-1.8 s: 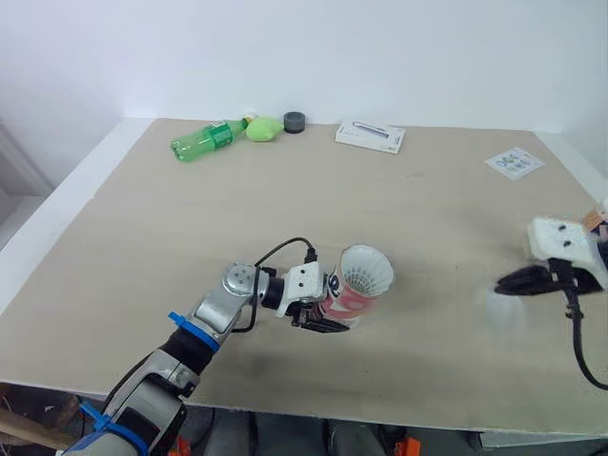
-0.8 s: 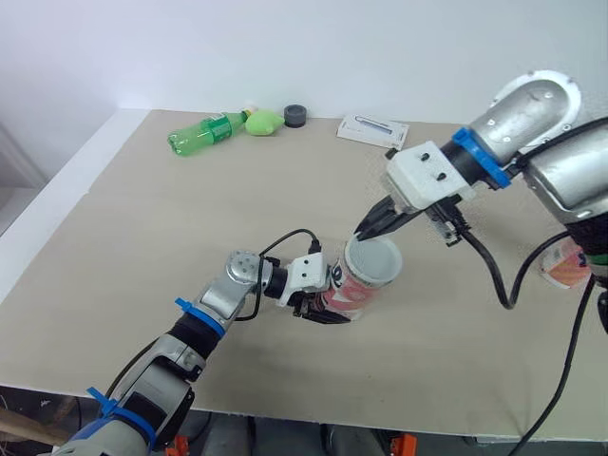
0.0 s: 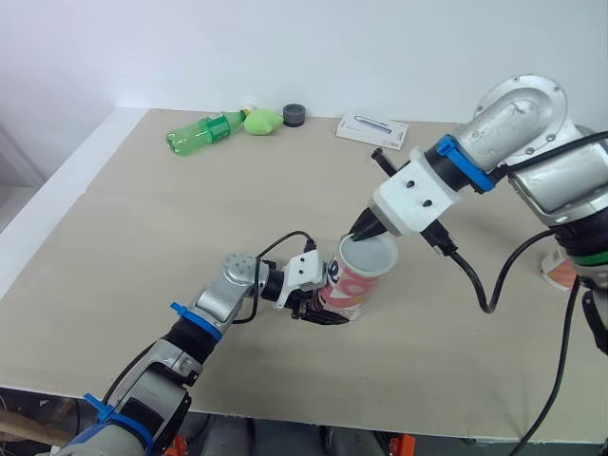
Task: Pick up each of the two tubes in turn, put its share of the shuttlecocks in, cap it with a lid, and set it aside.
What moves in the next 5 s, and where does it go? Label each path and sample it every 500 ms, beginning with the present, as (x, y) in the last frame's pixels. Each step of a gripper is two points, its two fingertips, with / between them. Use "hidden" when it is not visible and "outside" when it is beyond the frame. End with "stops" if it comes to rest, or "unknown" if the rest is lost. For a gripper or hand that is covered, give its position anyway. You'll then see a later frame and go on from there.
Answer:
translucent white lid: (369, 253) (367, 253) (370, 254) (368, 254) (356, 255) stops
right gripper: (349, 235)/(352, 240) (346, 230)/(350, 236) (349, 233)/(353, 238) (344, 236)/(348, 241) (333, 235)/(337, 241) (332, 238)/(335, 243) (333, 237)/(339, 246) (336, 228)/(347, 248) (338, 219)/(354, 250) (339, 227)/(347, 245) (335, 241)/(339, 247)

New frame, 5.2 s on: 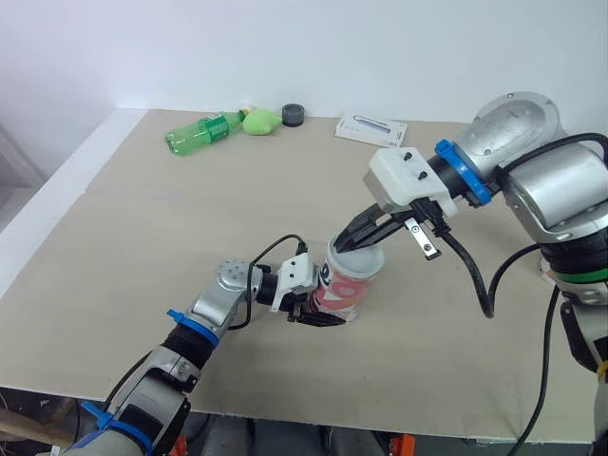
translucent white lid: (355, 255) (352, 254) (351, 254) stops
right gripper: (333, 246)/(337, 252) (333, 252)/(336, 257) (333, 251)/(336, 256) (333, 247)/(336, 253) (325, 249)/(328, 255) (330, 250)/(334, 256) (338, 253)/(342, 258) (342, 256)/(346, 262) (343, 211)/(372, 268) (321, 199)/(339, 241) (332, 222)/(334, 228)

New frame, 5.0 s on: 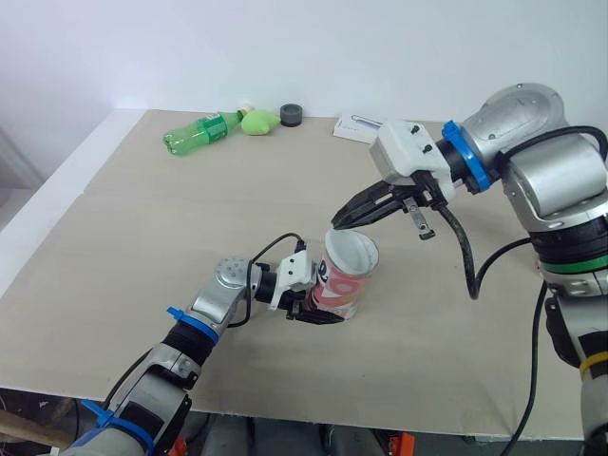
translucent white lid: (347, 251) (347, 250) (344, 247) (360, 218) (435, 244) (412, 229) (389, 241) (367, 245) (352, 245) (352, 239) (358, 252)
right gripper: (332, 222)/(334, 228) (335, 206)/(347, 235) (332, 218)/(337, 231) (352, 187)/(352, 197) (429, 221)/(429, 229) (401, 201)/(402, 210) (367, 219)/(371, 226) (345, 225)/(349, 233) (331, 227)/(335, 234) (330, 221)/(333, 227) (336, 230)/(340, 237)

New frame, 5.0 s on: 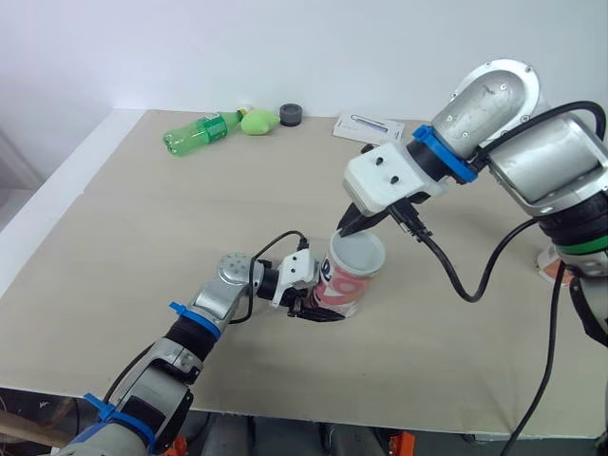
right gripper: (336, 230)/(340, 237) (334, 221)/(347, 238) (331, 212)/(353, 240) (339, 220)/(357, 246) (340, 245)/(348, 255) (340, 249)/(344, 254) (339, 247)/(344, 252) (338, 245)/(343, 250) (336, 246)/(341, 251) (333, 247)/(338, 252) (330, 249)/(335, 254)

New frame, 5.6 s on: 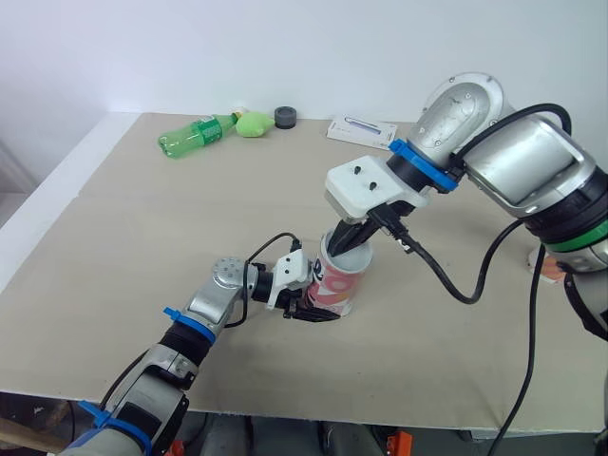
pink patterned tube: (338, 273) (337, 272) (336, 272) (339, 274) (341, 274) (341, 272) (334, 275) (338, 274) (337, 274) (332, 272) (357, 264)
translucent white lid: (347, 251) (345, 250) (344, 250) (346, 252) (346, 253) (349, 253) (341, 254) (346, 252) (345, 253) (340, 249) (367, 239)
left gripper: (341, 278)/(341, 316) (339, 278)/(339, 315) (339, 278)/(339, 316) (342, 279)/(341, 318) (343, 279)/(343, 317) (341, 275)/(339, 320) (306, 280)/(304, 325) (258, 280)/(264, 328) (249, 284)/(260, 335) (248, 281)/(262, 330) (258, 275)/(274, 322)
right gripper: (327, 251)/(332, 256) (324, 250)/(328, 255) (322, 250)/(327, 256) (343, 238)/(346, 244) (372, 213)/(374, 220) (405, 255)/(404, 261) (405, 285)/(396, 318) (364, 297)/(351, 337) (341, 283)/(326, 319) (329, 276)/(314, 309) (356, 272)/(338, 298)

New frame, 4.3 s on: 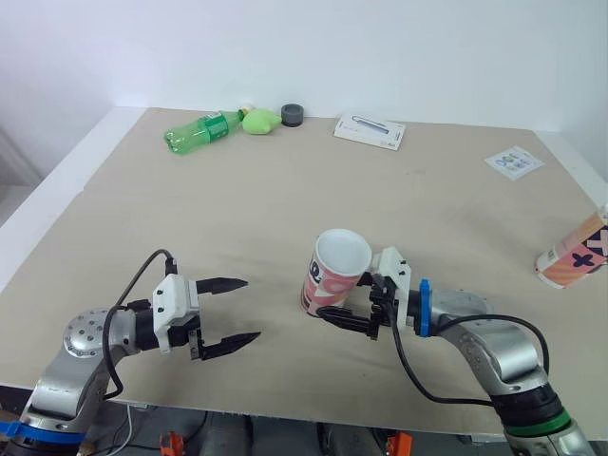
pink patterned tube: (335, 273) (327, 270) (403, 256) (484, 244) (531, 237) (532, 236) (541, 236) (549, 236) (546, 237) (533, 233) (533, 232)
translucent white lid: (343, 252) (335, 245) (415, 231) (496, 214) (545, 203) (551, 202) (566, 205) (580, 207) (579, 208) (563, 202) (564, 204)
left gripper: (249, 283)/(261, 333) (247, 278)/(262, 326) (275, 271)/(292, 315) (288, 258)/(304, 300) (294, 251)/(309, 291) (291, 252)/(308, 292) stops
right gripper: (333, 276)/(315, 312) (323, 276)/(311, 305) (405, 266)/(379, 289) (488, 255)/(454, 269) (537, 248)/(497, 256) (538, 246)/(496, 254) (541, 242)/(501, 253) (545, 239)/(505, 251) (534, 237)/(494, 251) (519, 237)/(476, 255) (524, 250)/(479, 272)

